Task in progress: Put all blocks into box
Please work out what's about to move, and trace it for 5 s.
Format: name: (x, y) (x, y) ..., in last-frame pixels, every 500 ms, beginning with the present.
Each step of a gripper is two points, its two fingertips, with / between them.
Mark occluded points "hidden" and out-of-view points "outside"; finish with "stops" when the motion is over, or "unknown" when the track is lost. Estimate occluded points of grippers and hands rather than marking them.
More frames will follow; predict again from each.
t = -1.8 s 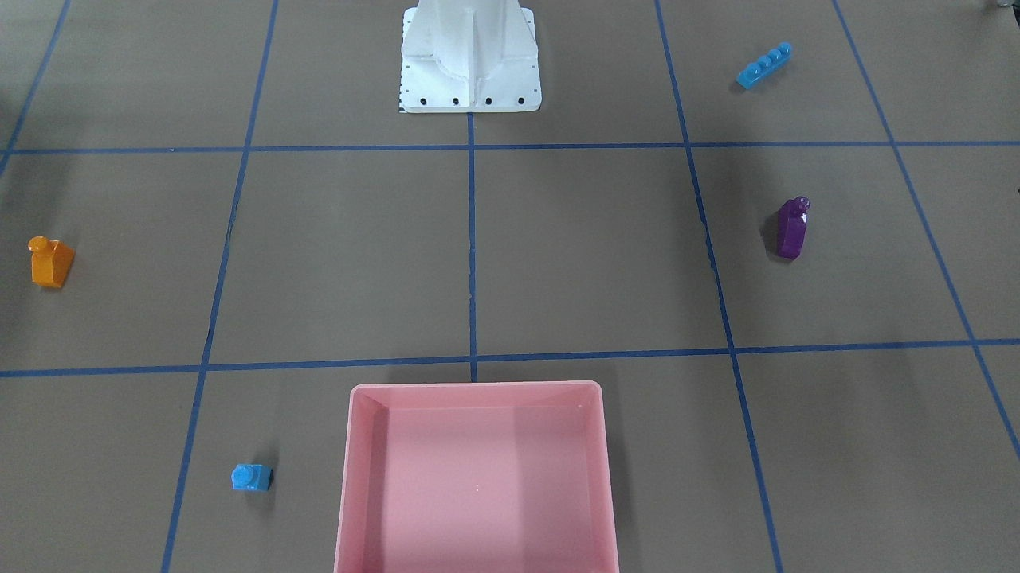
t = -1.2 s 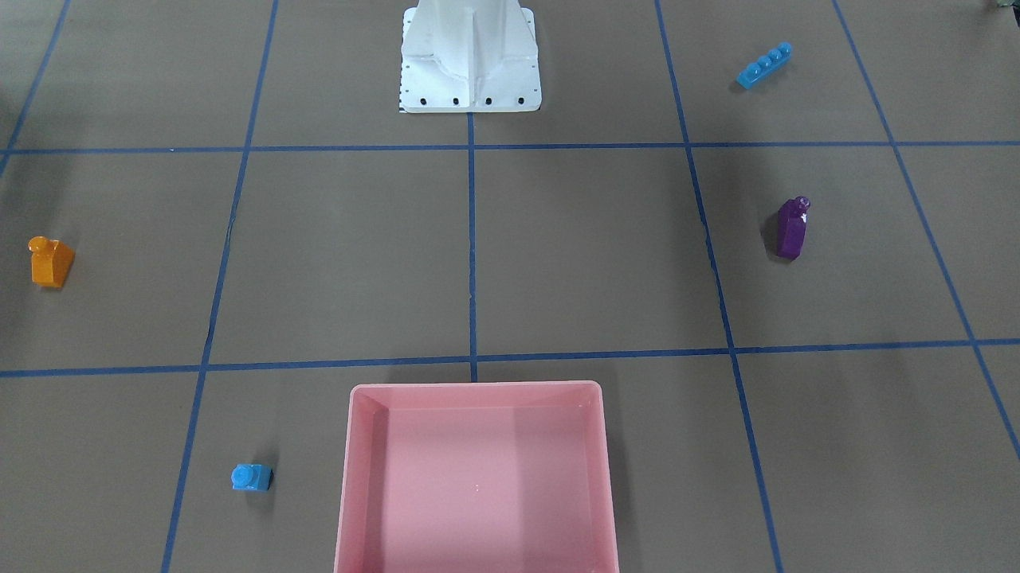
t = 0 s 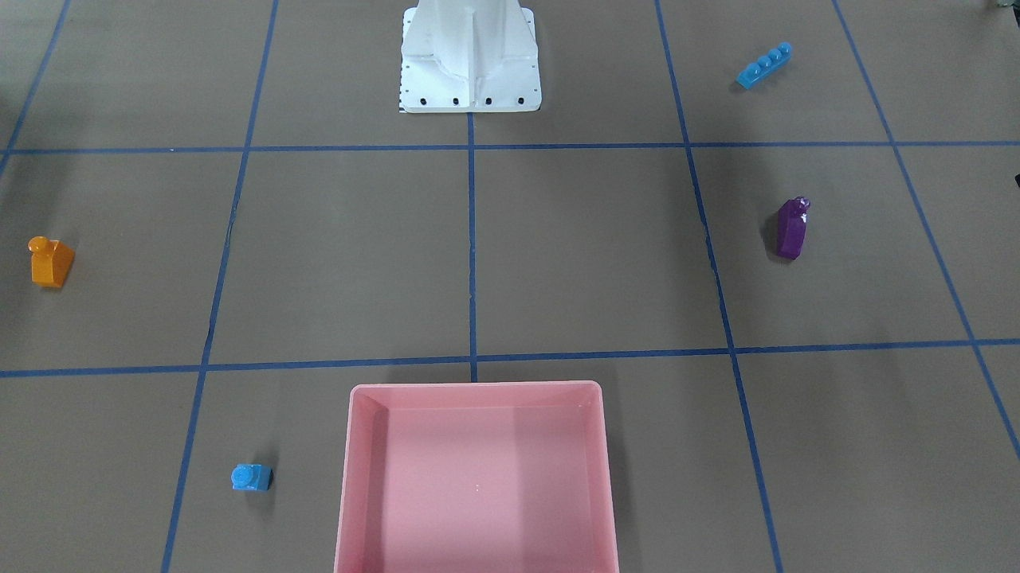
orange block: (51, 263) (51, 263) (51, 263) (54, 264) (66, 271) (77, 278) (143, 305) (257, 349) (351, 390) (405, 422) (438, 441)
purple block: (792, 228) (792, 228) (792, 228) (792, 228) (792, 228) (792, 228) (792, 228) (792, 228) (782, 229) (753, 233) (696, 265)
robot's left gripper: outside/(1018, 185) outside/(980, 193) (1012, 205)/(960, 191) (1001, 204)/(950, 189) (976, 202)/(926, 190) (915, 205)/(864, 190) (855, 210)/(804, 193) (831, 214)/(782, 198) (815, 219)/(779, 207) (786, 216)/(768, 209) (700, 240)/(680, 234)
robot's right gripper: outside outside (39, 235)/outside (73, 259)/(18, 263) (75, 261)/(34, 263) (75, 266)/(55, 267) (138, 308)/(116, 309) (263, 338)/(238, 336) (382, 391)/(357, 386) (432, 421)/(407, 415) (461, 428)/(403, 415)

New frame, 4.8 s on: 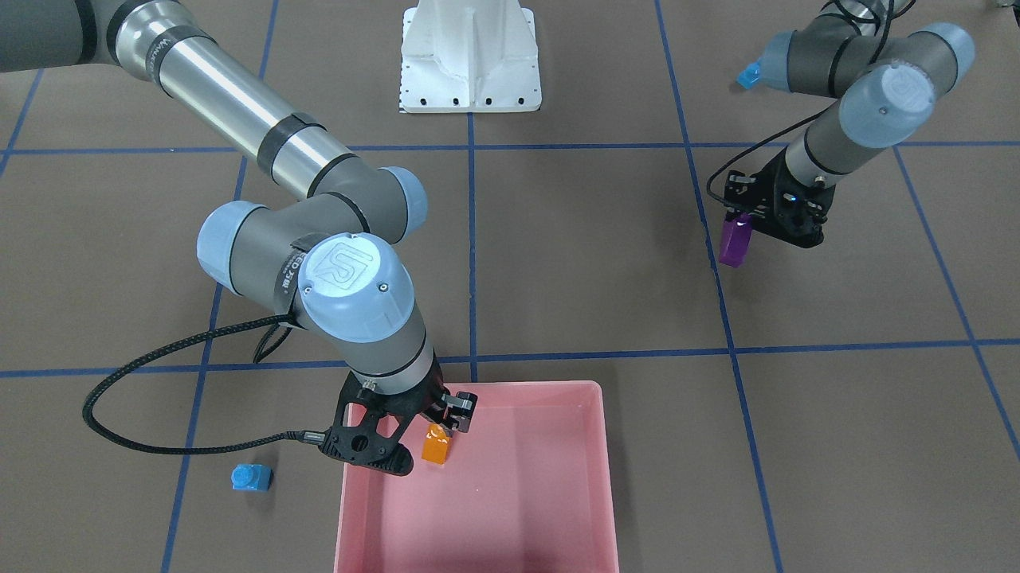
purple block: (736, 236) (641, 306) (554, 373) (543, 405) (533, 436) (523, 465) stops
robot's left gripper: (749, 224)/(730, 217) (641, 266)/(618, 262) (557, 351)/(531, 351) (540, 416)/(510, 419) (550, 413)/(476, 420) (608, 337)/(538, 339) (704, 243)/(640, 235) (764, 213)/(701, 205) (825, 188)/(764, 181) (859, 159)/(805, 141) (818, 122)/(775, 97)
robot's right gripper: (447, 428)/(411, 419) (422, 418)/(355, 404) (196, 361)/(136, 355) (17, 246)/outside outside outside outside outside outside outside outside

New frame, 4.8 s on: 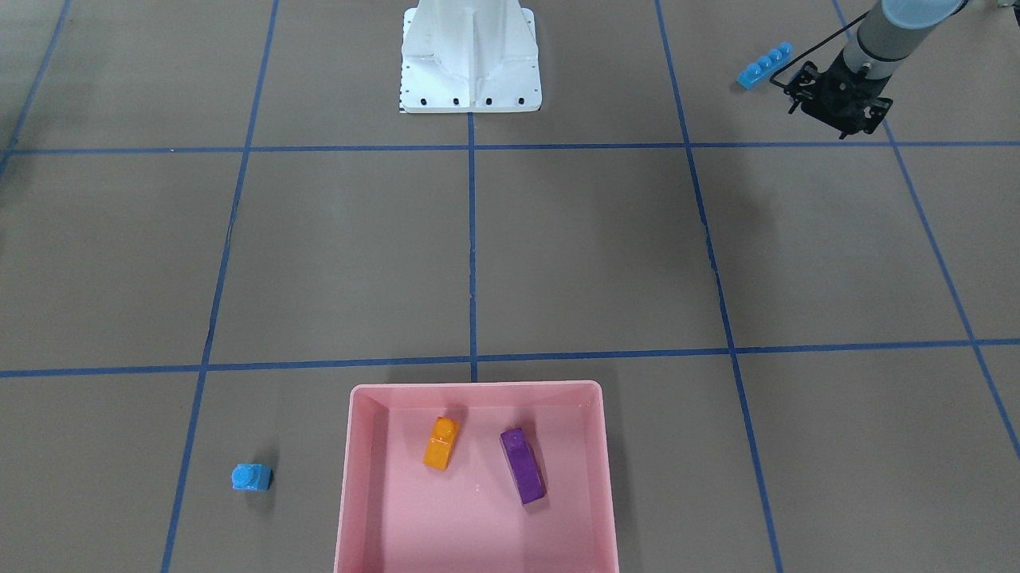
green block: hidden hidden hidden (311, 360) (376, 385) (415, 406) (403, 419) (397, 427) stops
long blue block: (763, 65) (763, 65) (763, 65) (763, 65) (763, 65) (763, 65) (762, 64) (742, 96) (695, 169) (649, 243) (579, 343)
robot's left gripper: (841, 136)/(794, 112) (793, 102)/(753, 76) (784, 90)/(751, 63) (775, 78)/(745, 50) (778, 79)/(748, 53) (779, 79)/(754, 57) (775, 76)/(761, 63) (762, 69)/(748, 59) (723, 124)/(706, 114) (667, 237)/(646, 228) (582, 335)/(555, 327)
robot's right gripper: outside (9, 288)/outside (160, 330)/(135, 327) (341, 371)/(315, 365) (414, 404)/(390, 396) (444, 405)/(416, 397) (445, 428)/(379, 407) (307, 470)/(241, 445) (219, 478)/(154, 456) (253, 469)/(190, 455) (270, 480)/(209, 468)

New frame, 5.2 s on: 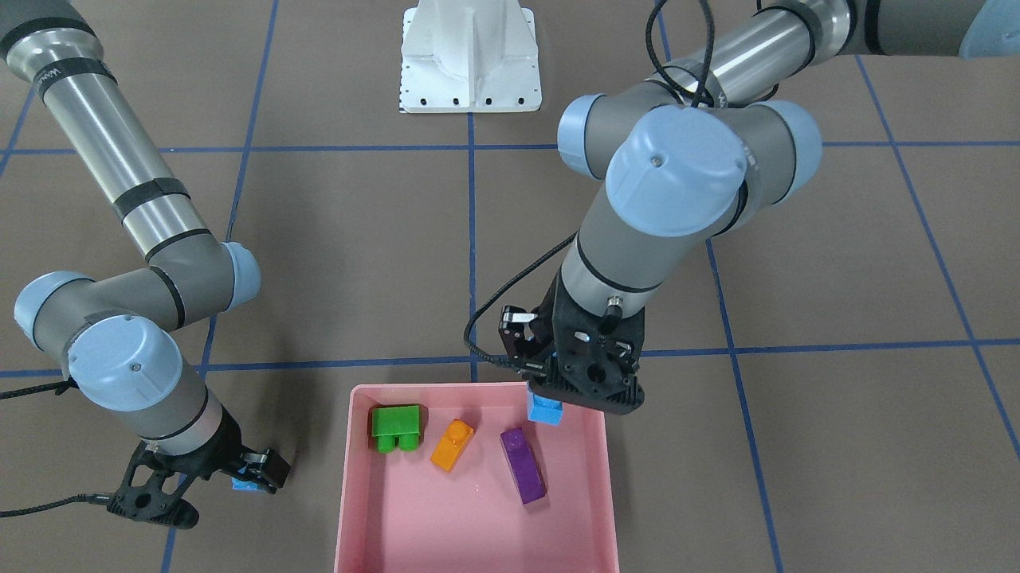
long blue block: (547, 387) (555, 426) (564, 465) (572, 504) stops
small blue block: (250, 477) (270, 484) (290, 491) (311, 498) (366, 487) (422, 476) (479, 465) stops
robot's left gripper: (556, 379)/(529, 372) (561, 466)/(531, 461) (619, 494)/(542, 481) (693, 492)/(613, 471) (851, 463)/(776, 437) (1002, 368)/(932, 343) outside outside outside outside outside
robot's right gripper: (274, 486)/(213, 475) (288, 486)/(230, 475) (268, 493)/(245, 488) (331, 503)/(304, 494) (450, 455)/(425, 446) (493, 436)/(442, 421) (354, 417)/(288, 396) (65, 312)/outside outside outside outside

